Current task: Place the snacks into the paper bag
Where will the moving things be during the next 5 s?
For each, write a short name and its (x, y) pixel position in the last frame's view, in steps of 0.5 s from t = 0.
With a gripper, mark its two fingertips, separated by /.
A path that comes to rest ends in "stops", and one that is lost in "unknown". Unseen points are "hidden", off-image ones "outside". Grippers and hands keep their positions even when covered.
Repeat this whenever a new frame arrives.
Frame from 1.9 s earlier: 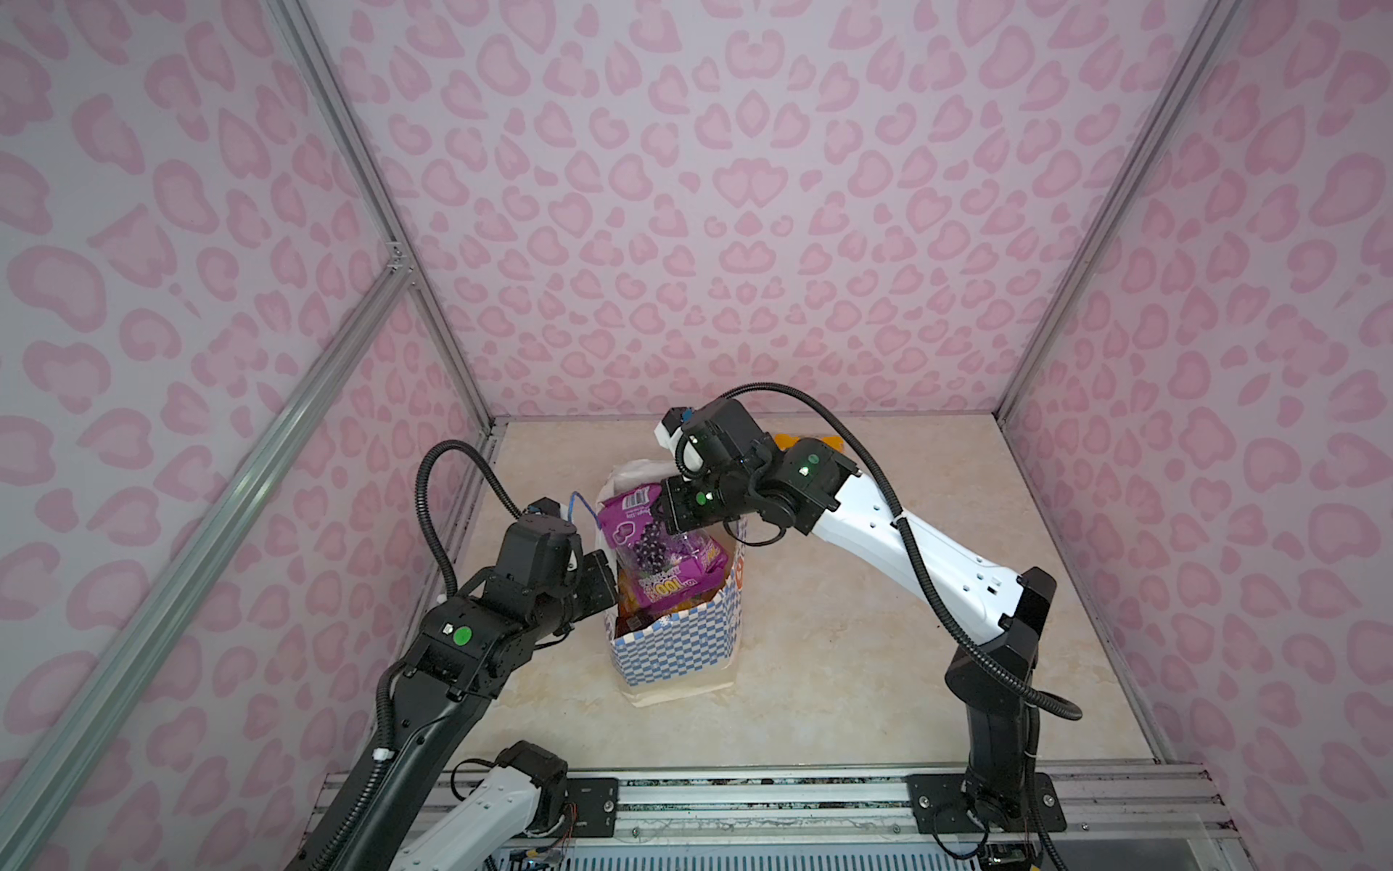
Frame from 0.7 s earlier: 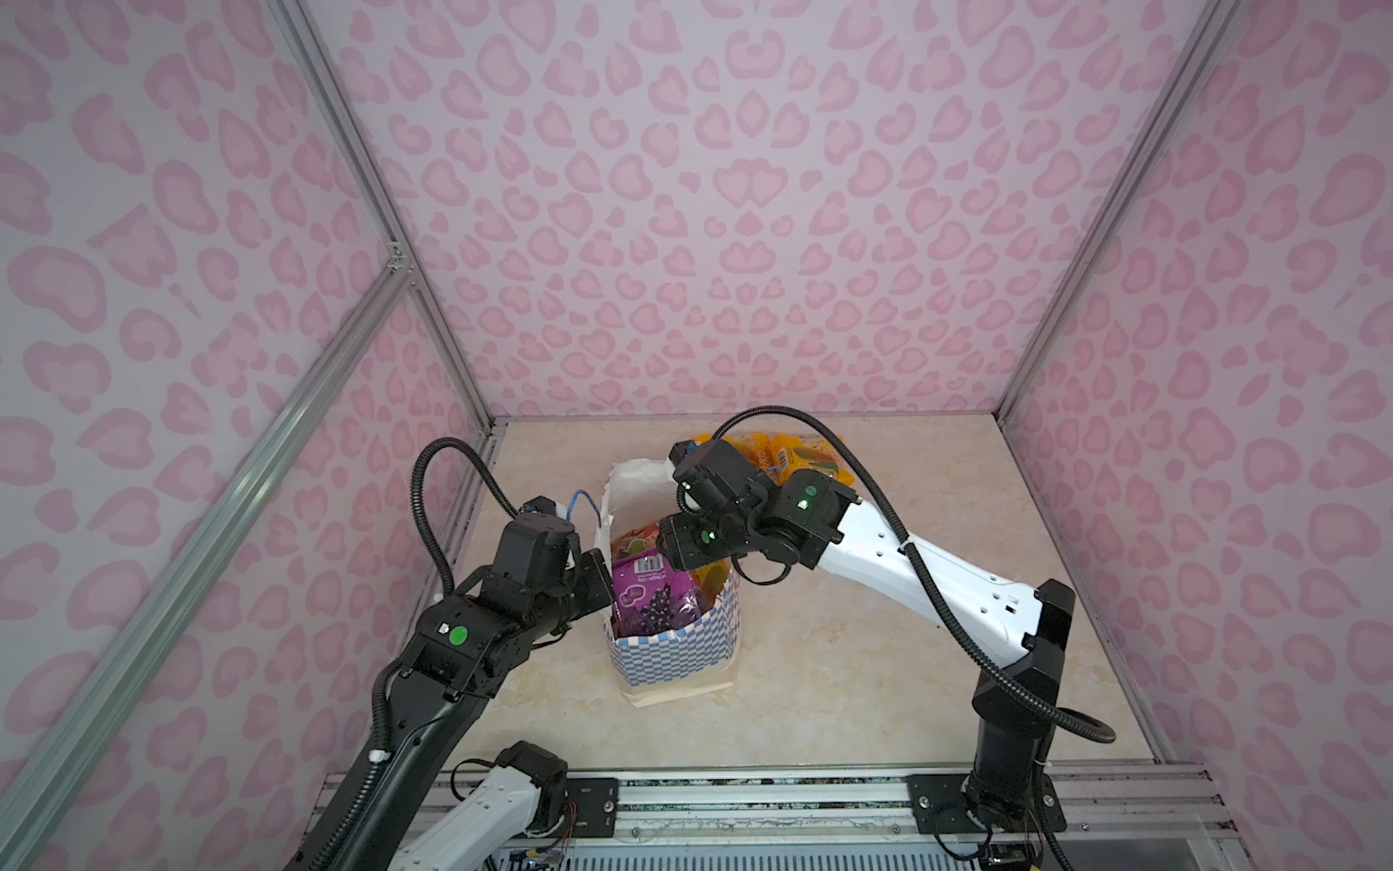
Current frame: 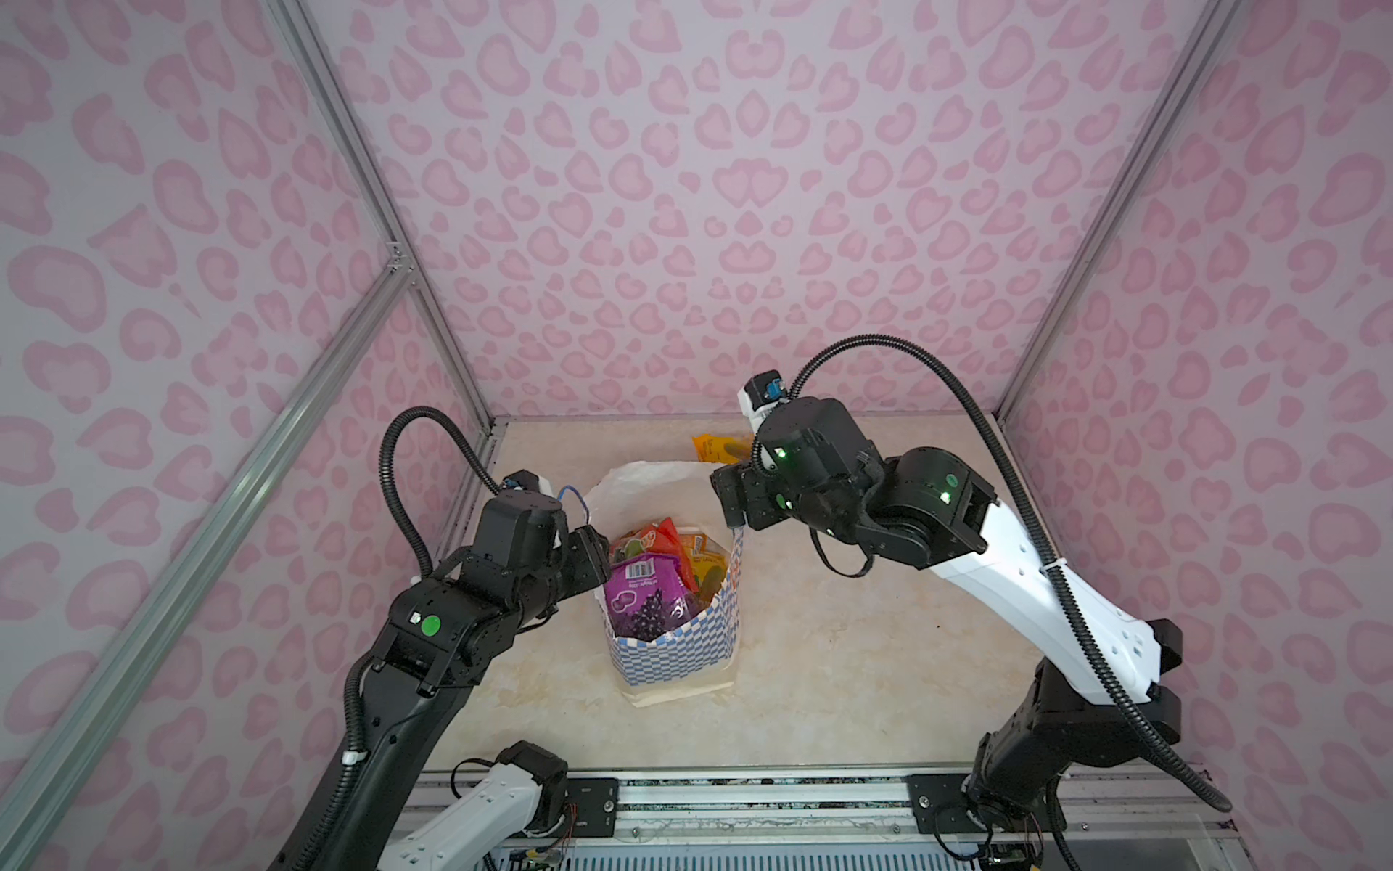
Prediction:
yellow snack pouch: hidden (810, 466) (810, 466) (810, 466) (809, 467) (810, 475) (829, 494) (853, 510) (890, 490) (915, 463) (845, 442)
robot's left gripper: (570, 556)/(607, 542) (568, 527)/(581, 522) (571, 537)/(571, 537) (566, 542)/(567, 542) (566, 548)/(568, 548) (566, 553)/(567, 553) (568, 554)/(570, 554) (577, 557)/(578, 556) (587, 556)/(588, 556) stops
robot's right gripper: (715, 479)/(778, 456) (812, 467)/(877, 462) (855, 477)/(906, 495) (829, 468)/(868, 492) (814, 473)/(843, 493) (824, 486)/(828, 490) (841, 497)/(842, 497) (862, 507)/(864, 508) (896, 508)/(898, 509) (915, 460)/(916, 461) (844, 411)/(846, 411)

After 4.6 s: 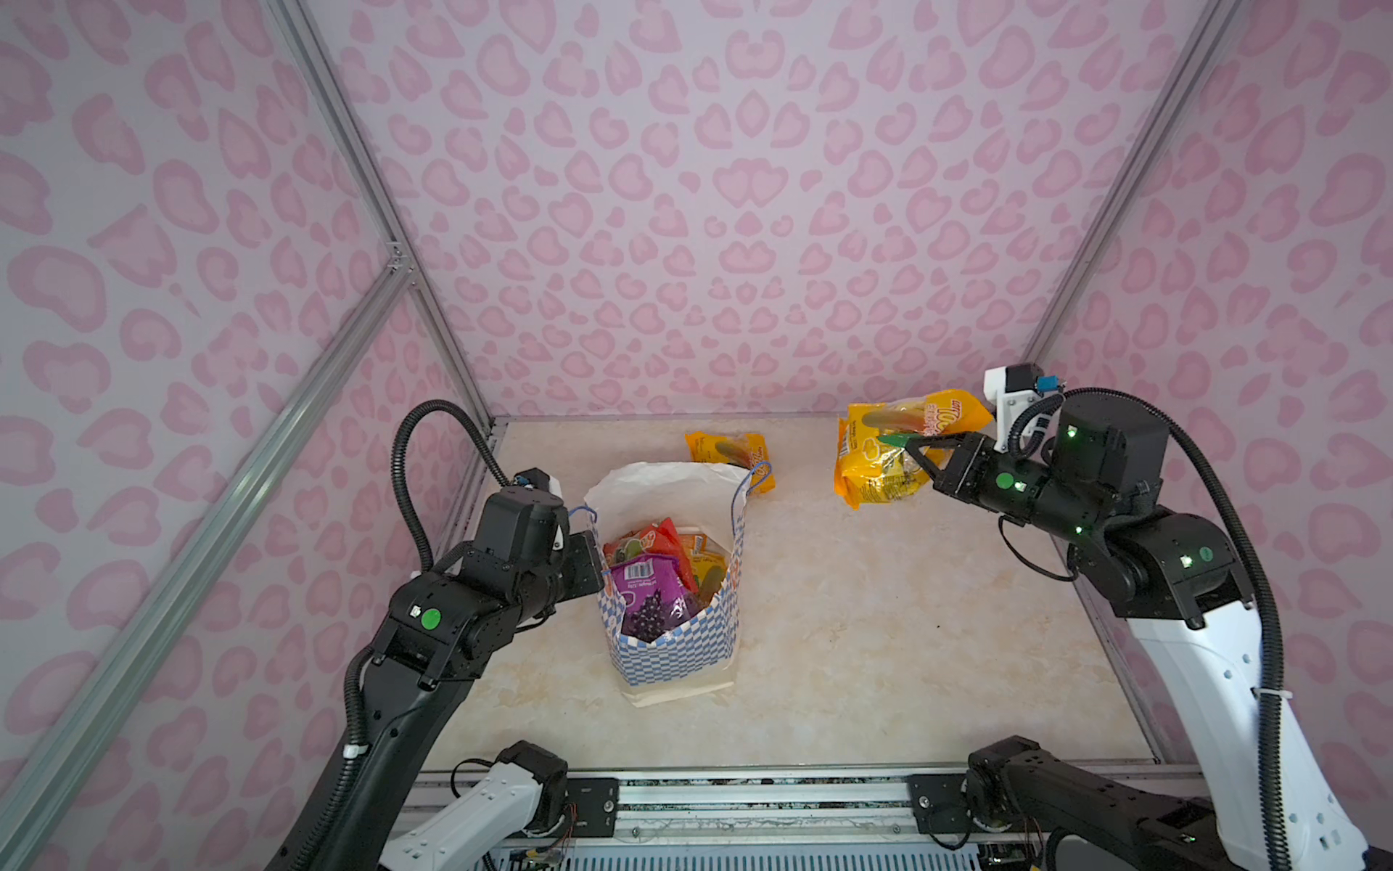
yellow snack pouch: (910, 446) (821, 441) (733, 435) (698, 471) (689, 508) (671, 527) (676, 529) (688, 535) stops
robot's right gripper: (907, 443)/(908, 444) (815, 403)/(817, 403) (724, 402)/(726, 401) (699, 473)/(700, 473) (684, 498)/(685, 498) (663, 519)/(665, 519) (670, 525)/(699, 522) (663, 492)/(714, 474) (748, 435)/(802, 417) (835, 427)/(884, 438) (849, 461)/(889, 483)

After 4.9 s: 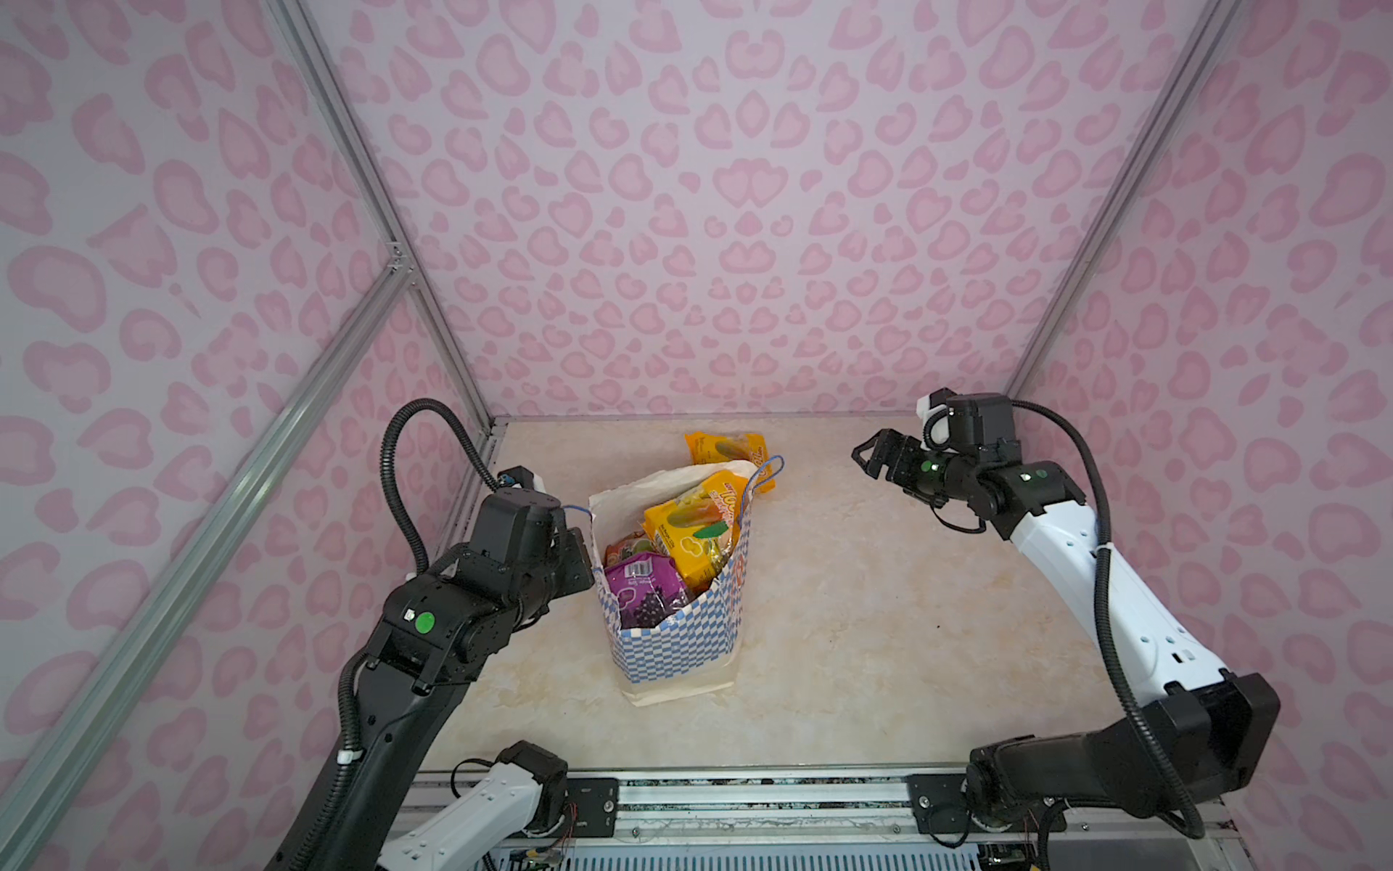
yellow snack pouch: (731, 462) (731, 462) (731, 462) (731, 462) (730, 462) (758, 473) (811, 496) (854, 517) (857, 488) (850, 448) (815, 423)
robot's left gripper: (572, 549)/(573, 549) (553, 546)/(554, 546) (539, 553)/(541, 552) (532, 557)/(534, 557) (534, 558)/(536, 557) (544, 558)/(545, 558) (552, 555)/(554, 554) (563, 545)/(564, 545) stops
robot's right gripper: (853, 453)/(895, 475) (824, 465)/(860, 487) (769, 461)/(803, 478) (747, 477)/(778, 493) (748, 490)/(755, 495) (777, 476)/(778, 476) (827, 495)/(828, 496) (862, 500)/(864, 500) (885, 485)/(886, 486) (894, 441)/(895, 442) (817, 381)/(818, 382)

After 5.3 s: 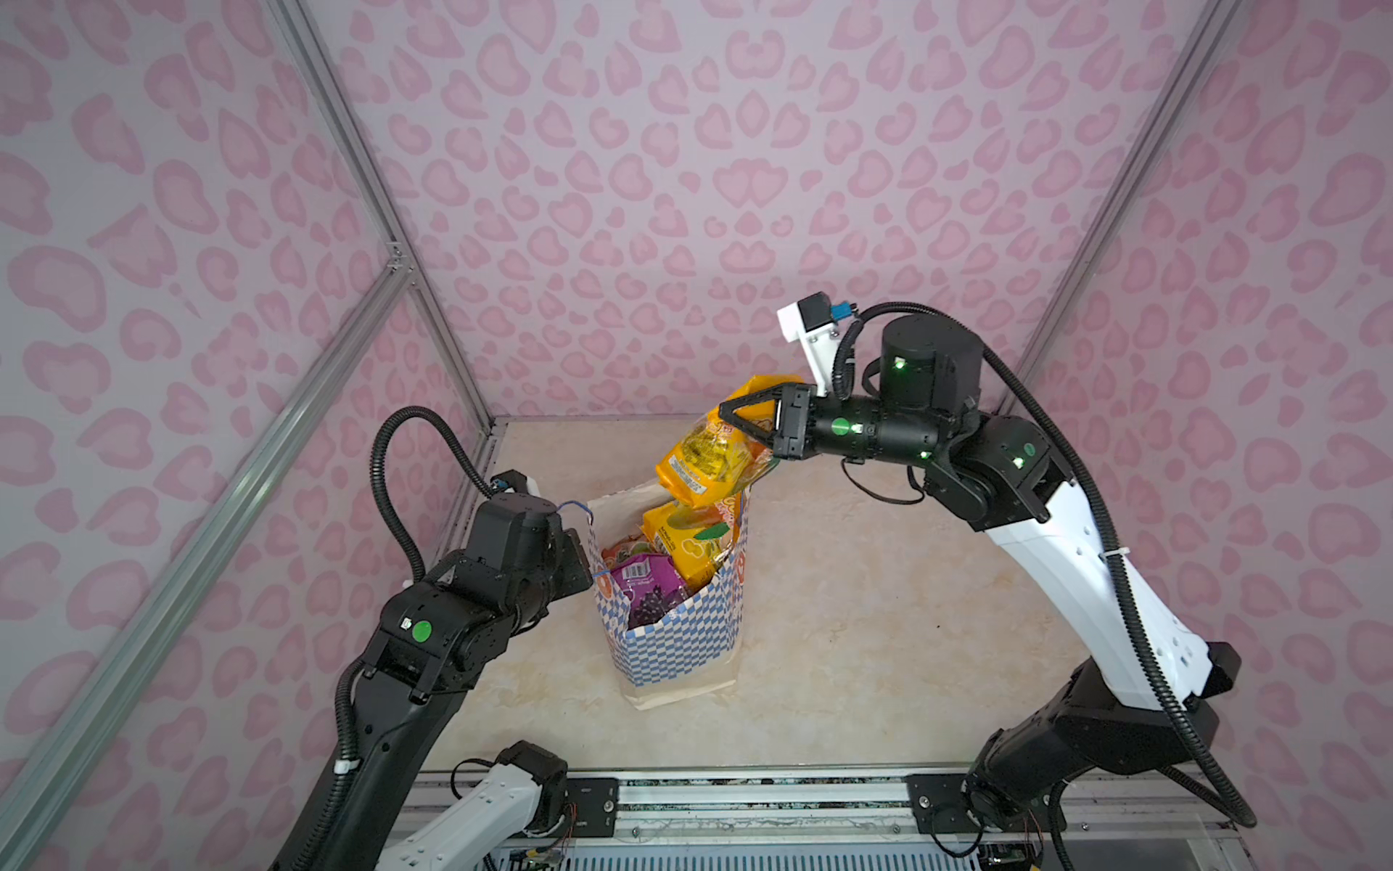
yellow snack pouch: (725, 444) (671, 515) (679, 537) (683, 540) (688, 544) (692, 547) (696, 551) (684, 545) (676, 548) (667, 564) (657, 563)
robot's right gripper: (719, 412)/(720, 412) (665, 493)/(666, 493) (677, 539)/(678, 538) (676, 547)/(688, 543) (702, 533)/(742, 515) (706, 480)/(758, 459) (710, 506)/(744, 490) (691, 511)/(693, 510) (678, 513)/(679, 513) (645, 544)/(646, 543) (633, 549)/(635, 548)

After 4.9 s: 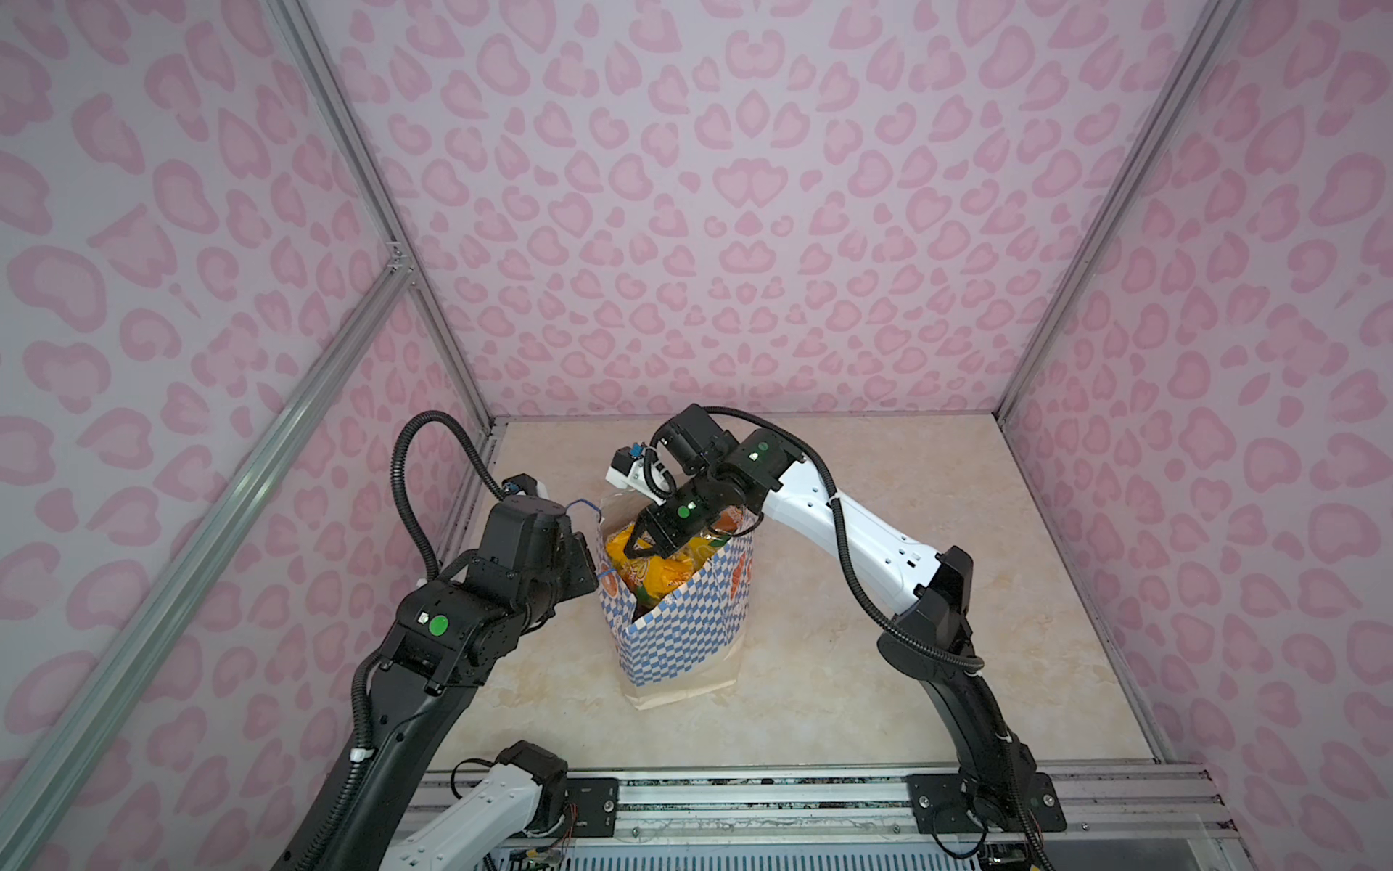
blue checkered paper bag: (677, 590) (681, 590) (670, 594) (662, 602) (670, 604) (673, 605) (669, 602) (664, 584) (687, 567) (683, 568) (697, 557)
yellow snack pouch: (707, 553) (713, 546) (702, 552) (690, 560) (695, 550) (696, 547) (693, 540) (685, 521) (724, 510) (716, 510) (720, 498)
yellow snack pouch: (655, 566) (666, 552) (649, 570) (635, 591) (638, 581) (640, 577) (634, 576) (630, 560) (671, 527) (653, 533) (659, 532)
robot's left gripper: (576, 554)/(577, 553) (576, 554)/(577, 553) (577, 554)/(578, 553) (574, 551)/(575, 550) (572, 550)/(573, 550) (573, 551)/(575, 550) (573, 551)/(574, 550) (630, 486)/(631, 486) (647, 478)/(647, 478) (629, 493)/(629, 493) (622, 500)/(623, 500)
robot's right gripper: (631, 555)/(632, 554) (659, 515)/(660, 515) (644, 535)/(645, 534) (631, 575)/(649, 560) (652, 520)/(700, 485) (698, 509)/(758, 492) (676, 467)/(717, 466) (743, 386)/(746, 386) (780, 442)/(834, 449) (719, 434)/(757, 447) (687, 408)/(701, 417)

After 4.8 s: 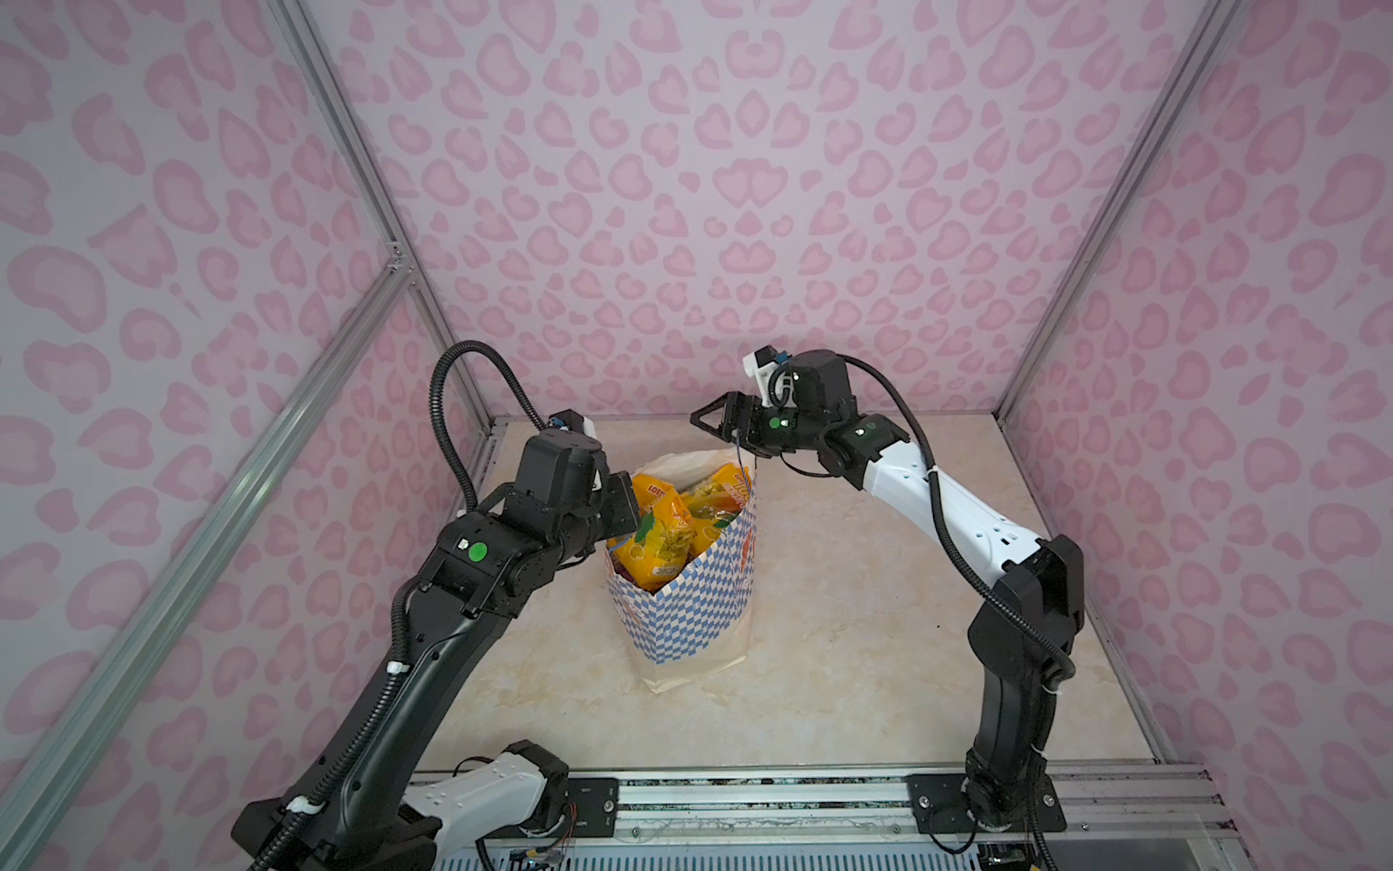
blue checkered paper bag: (683, 568) (717, 541) (745, 522) (752, 539) (756, 547) (753, 545) stops
yellow snack pouch: (716, 510) (726, 481) (741, 461) (780, 484) (796, 503) (790, 501) stops
yellow snack pouch: (653, 533) (668, 530) (684, 524) (708, 515) (714, 514) (708, 513) stops
robot's left gripper: (625, 493)/(626, 493) (621, 509)/(621, 509) (674, 468)/(674, 468) (694, 466)/(694, 466) (692, 452)/(693, 452) (684, 463)/(685, 463) (674, 447)/(674, 447) (669, 459)/(677, 456) (640, 473)/(696, 452) (606, 488)/(663, 477) (473, 585)/(535, 547)
robot's right gripper: (691, 417)/(718, 431) (697, 404)/(698, 405) (762, 359)/(762, 359) (814, 407)/(814, 408) (825, 430)/(825, 431) (827, 442)/(827, 442) (799, 396)/(799, 397) (804, 445)/(808, 448) (818, 444)/(841, 464) (884, 442)/(930, 462) (946, 521)/(1007, 546)

